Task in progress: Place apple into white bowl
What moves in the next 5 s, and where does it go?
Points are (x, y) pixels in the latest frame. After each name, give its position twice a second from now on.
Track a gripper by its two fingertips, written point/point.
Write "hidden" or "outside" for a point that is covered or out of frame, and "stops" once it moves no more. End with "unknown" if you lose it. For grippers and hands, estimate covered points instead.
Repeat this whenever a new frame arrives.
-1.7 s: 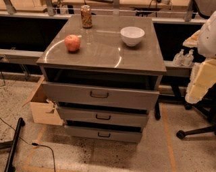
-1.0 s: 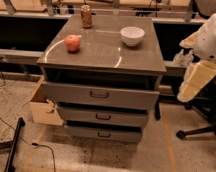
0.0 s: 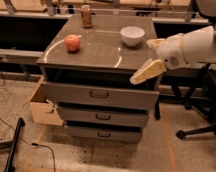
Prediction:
robot gripper: (132, 82)/(147, 42) (115, 74)/(137, 42) (106, 72)/(130, 42) (101, 72)/(126, 43) (93, 70)/(121, 42) (85, 65)/(114, 41) (76, 61)/(105, 40) (68, 57)/(97, 37) (64, 56)/(93, 37) (63, 55)/(90, 37) (63, 50)/(87, 35)

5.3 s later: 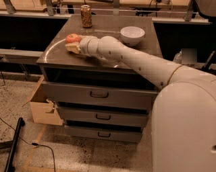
red apple: (73, 42) (74, 41) (81, 35) (91, 29) (98, 26) (104, 23) (112, 13) (129, 6) (134, 8) (132, 13) (133, 16)
robot gripper: (66, 46)/(80, 36) (66, 45)/(80, 36) (74, 40)/(89, 31) (83, 33)/(99, 24) (89, 31)/(105, 22) (96, 28)/(112, 19) (103, 18)/(120, 9) (119, 12)/(139, 2) (123, 13)/(144, 5) (123, 16)/(142, 10) (124, 19)/(142, 14)

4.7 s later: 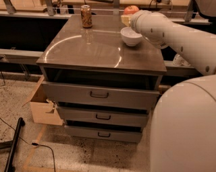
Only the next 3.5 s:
red apple: (132, 14) (134, 17) (133, 20) (133, 24) (133, 29) (134, 33) stops
robot gripper: (122, 17)/(141, 11) (124, 20)/(143, 15) (124, 23)/(143, 19) (123, 25)/(144, 19) (121, 23)/(151, 15) (120, 21)/(158, 10) (129, 15)/(175, 5) (139, 11)/(188, 1)

